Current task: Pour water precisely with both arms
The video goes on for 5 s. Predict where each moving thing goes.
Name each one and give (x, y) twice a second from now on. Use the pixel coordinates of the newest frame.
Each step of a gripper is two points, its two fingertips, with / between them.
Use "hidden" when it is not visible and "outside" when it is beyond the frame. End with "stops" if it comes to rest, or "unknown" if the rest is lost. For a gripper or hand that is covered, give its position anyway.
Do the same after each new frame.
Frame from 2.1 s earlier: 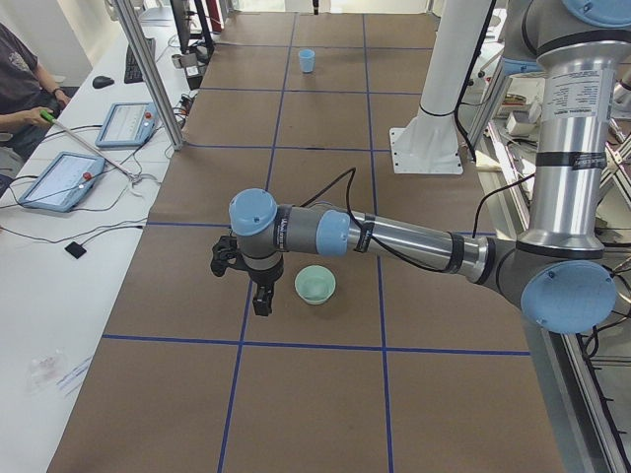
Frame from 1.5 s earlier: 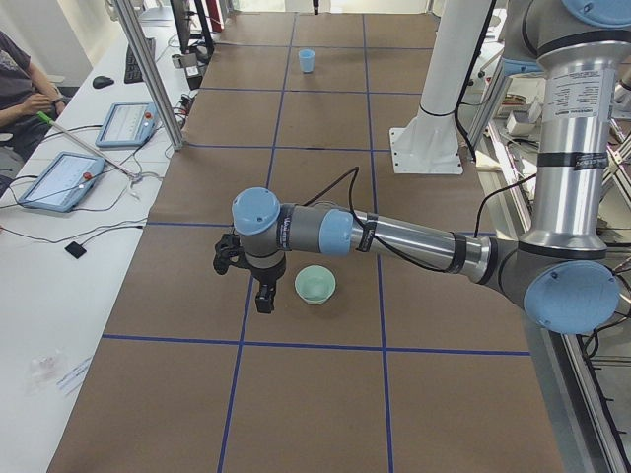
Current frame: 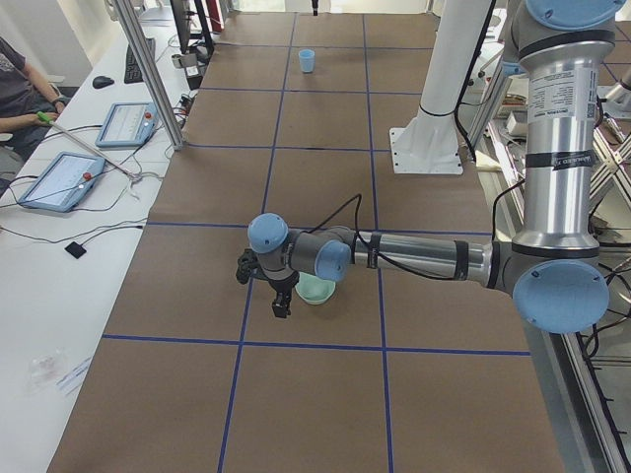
pale green bowl: (315, 285) hidden hidden hidden hidden hidden hidden (315, 138) stops
robot's left gripper: (287, 314)/(296, 284) (296, 325)/(303, 297) (302, 315)/(308, 288) (309, 302)/(311, 293) (297, 253)/(297, 252) (297, 182)/(297, 181) (313, 150)/(313, 150) (318, 151)/(318, 150) (318, 153)/(318, 150) (316, 151)/(316, 137) (309, 148)/(309, 127)
robot's right gripper: (316, 14)/(316, 6) (316, 15)/(317, 8) (317, 15)/(317, 8) (317, 16)/(317, 8) (317, 17)/(318, 9) (317, 17)/(317, 10) (316, 20)/(315, 13) (316, 21)/(315, 13) (317, 22)/(315, 14) (318, 24)/(316, 18) (321, 31)/(315, 26)

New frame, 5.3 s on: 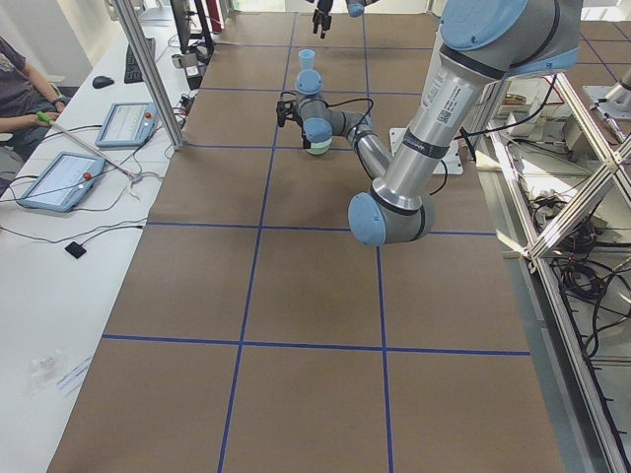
robot's right gripper: (322, 38)/(315, 33) (324, 48)/(316, 42) (324, 53)/(316, 46) (323, 54)/(315, 47) (322, 58)/(314, 51) (319, 62)/(311, 55) (318, 63)/(310, 56) (318, 63)/(309, 56) (316, 63)/(308, 56) stops

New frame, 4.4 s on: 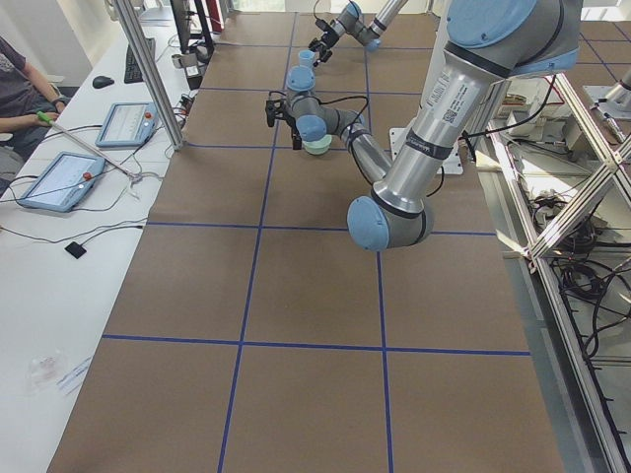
light blue cup: (307, 61) (307, 61) (307, 61) (307, 61) (306, 61) (304, 61) (302, 62) (299, 63) (301, 69) (310, 84) (322, 104)
robot's left gripper: (295, 149)/(294, 128) (295, 149)/(294, 128) (295, 149)/(294, 128) (295, 150)/(294, 129) (295, 150)/(294, 129) (295, 149)/(294, 128) (295, 148)/(294, 127) (295, 149)/(294, 128) (286, 159)/(286, 138) (271, 177)/(273, 154) (258, 192)/(263, 169)
robot's right gripper: (314, 64)/(306, 56) (313, 64)/(305, 57) (311, 65)/(303, 57) (309, 65)/(303, 58) (308, 66)/(302, 58) (307, 66)/(301, 59) (302, 69)/(296, 62) (300, 69)/(293, 64) (302, 75)/(295, 69) (316, 96)/(307, 90) (328, 114)/(319, 106)

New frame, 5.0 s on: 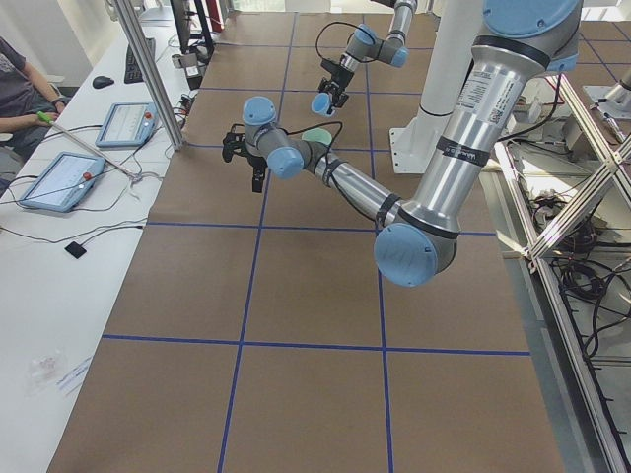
light blue cup: (322, 103) (325, 108) (327, 113) (328, 116) (326, 117) (325, 116) (324, 115) (322, 113) (319, 111) (311, 88) (301, 65)
robot's left gripper: (259, 191)/(263, 169) (258, 196)/(262, 173) (257, 207)/(262, 183) (257, 212)/(262, 188) stops
robot's right gripper: (328, 113)/(319, 105) (334, 122)/(324, 113) (338, 124)/(327, 115) (336, 125)/(325, 115) (334, 125)/(323, 115) (334, 122)/(323, 112) (334, 119)/(323, 110) (332, 121)/(320, 111) (328, 120)/(318, 112) (319, 95)/(311, 87) (304, 71)/(299, 65)

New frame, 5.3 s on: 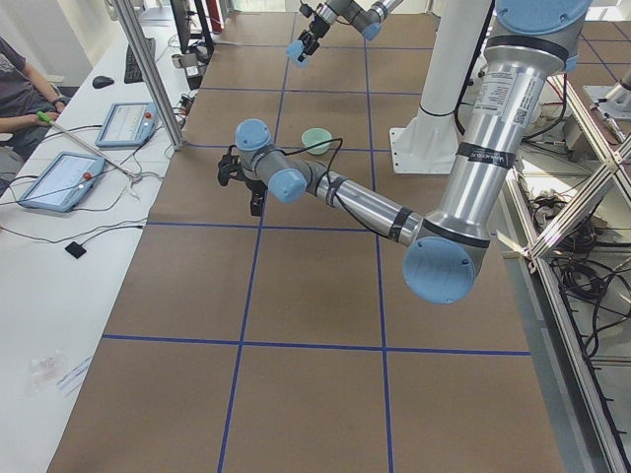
light blue cup: (297, 52) (299, 49) (302, 46) (306, 51) (310, 57) (312, 60) stops
robot's right gripper: (299, 60)/(294, 54) (299, 49)/(296, 44) (302, 48)/(299, 43) (309, 62)/(304, 56) (312, 64)/(306, 58) (313, 65)/(307, 59) (314, 65)/(308, 58) (315, 64)/(310, 58) stops

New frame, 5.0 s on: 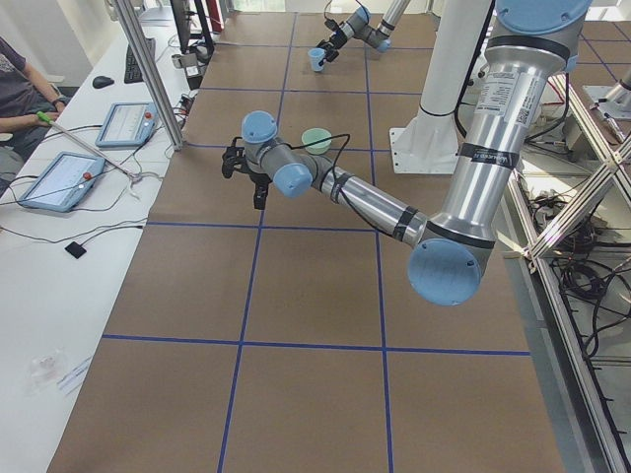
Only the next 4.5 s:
robot's left gripper: (262, 207)/(267, 182) (262, 207)/(267, 182) (263, 205)/(268, 180) (265, 202)/(270, 177) (265, 202)/(270, 178) (270, 197)/(273, 173) (296, 171)/(296, 150) (305, 160)/(305, 141) (316, 159)/(316, 142) (321, 159)/(321, 144)
robot's right gripper: (319, 63)/(312, 57) (320, 62)/(313, 56) (323, 60)/(315, 52) (326, 58)/(318, 51) (337, 50)/(328, 44) (344, 41)/(335, 35) (338, 35)/(332, 30) (314, 27)/(311, 23) (301, 18)/(300, 16) (296, 15)/(294, 10)

